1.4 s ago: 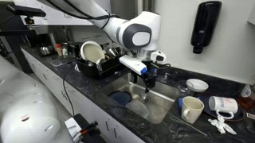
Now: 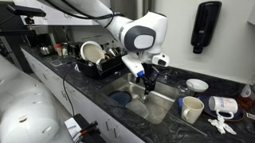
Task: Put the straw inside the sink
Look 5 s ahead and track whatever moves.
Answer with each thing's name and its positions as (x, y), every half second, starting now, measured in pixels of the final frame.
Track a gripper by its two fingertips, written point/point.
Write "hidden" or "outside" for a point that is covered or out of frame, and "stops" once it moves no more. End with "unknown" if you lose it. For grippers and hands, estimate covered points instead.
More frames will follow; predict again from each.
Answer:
gripper: (147, 94)/(138, 83) (149, 98)/(147, 86) (151, 99)/(150, 86) (157, 104)/(161, 92) (165, 107)/(171, 97) (171, 110)/(177, 102) (172, 110)/(179, 102) (171, 112)/(178, 104) (168, 117)/(176, 110) (164, 117)/(174, 111) (169, 117)/(174, 114)

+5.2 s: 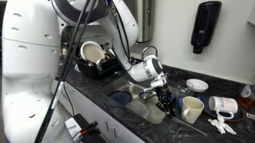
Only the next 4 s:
clear straw: (187, 124) (186, 125) (186, 126) (188, 126) (186, 121) (179, 113) (170, 108) (160, 108) (149, 108)
gripper: (171, 117)/(173, 115) (173, 118)/(174, 117) (176, 117)/(177, 116) (175, 117)/(176, 116) (174, 111)/(175, 110) (168, 101)/(169, 100) (167, 91)/(168, 90) (166, 84)/(166, 83) (165, 83)/(166, 82)

